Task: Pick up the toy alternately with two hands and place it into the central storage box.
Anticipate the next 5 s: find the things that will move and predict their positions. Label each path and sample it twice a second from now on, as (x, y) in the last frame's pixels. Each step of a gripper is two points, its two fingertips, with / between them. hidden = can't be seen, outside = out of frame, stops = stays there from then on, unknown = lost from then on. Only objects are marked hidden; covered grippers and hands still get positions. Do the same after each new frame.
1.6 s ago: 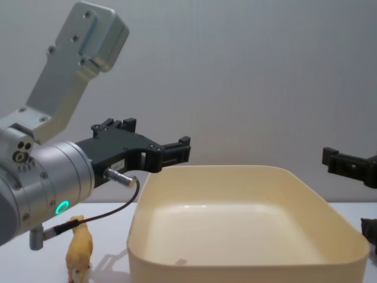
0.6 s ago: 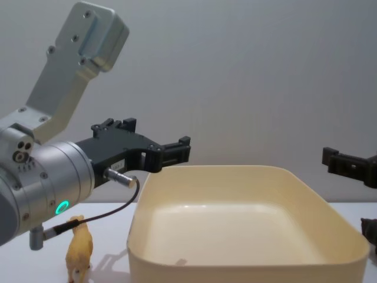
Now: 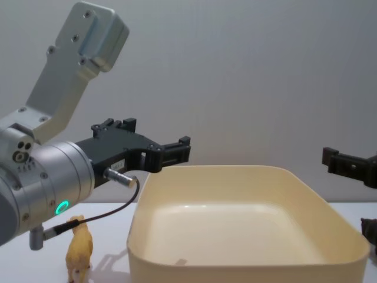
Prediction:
robot's right gripper: (336, 158)/outside (336, 158)/outside (370, 174)/outside outside outside outside outside outside outside outside (368, 143)/outside

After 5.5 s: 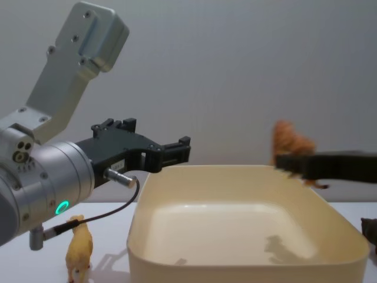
orange striped toy tiger: (295, 154) (245, 245) stops
black toy panther: (376, 237) (376, 237) (376, 237) (376, 237) (376, 237) (376, 237) (376, 237) (375, 237) (376, 237) (375, 217) (376, 172)
robot's right gripper: (291, 162)/(302, 161) (232, 187)/(261, 183) (252, 169)/(293, 165) (329, 142)/(374, 143) (369, 173)/outside outside outside (368, 238)/outside (369, 240)/outside outside outside

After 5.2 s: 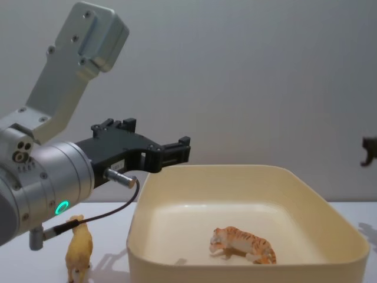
black toy panther: (376, 153) (340, 142) (300, 173) (288, 236) stops
robot's left gripper: (137, 132)/(188, 150) (137, 132)/(188, 150) (137, 132)/(188, 150) (137, 132)/(188, 150) (137, 132)/(188, 150) (134, 135)/(185, 153) (83, 156)/(137, 172) (35, 191)/(94, 205) (50, 218)/(105, 234) (47, 238)/(101, 253) (51, 247)/(103, 260)
robot's right gripper: outside (352, 125)/(365, 123) (292, 141)/(304, 139) (254, 162)/(279, 156) (261, 157)/(297, 149) (293, 142)/(330, 135) (303, 138)/(341, 131) (306, 136)/(344, 129) stops

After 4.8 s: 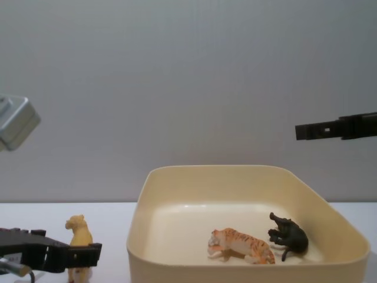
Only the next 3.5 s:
yellow toy calf: (79, 249) (78, 249) (78, 246) (84, 229) (99, 191) (112, 154) (145, 151) (180, 195)
robot's left gripper: (47, 246)/(100, 260) (58, 249)/(106, 261) (72, 252)/(99, 259) (82, 235)/(99, 240) (99, 194)/(113, 200) (114, 158)/(125, 165) (154, 144)/(163, 150) (186, 133)/(198, 140)

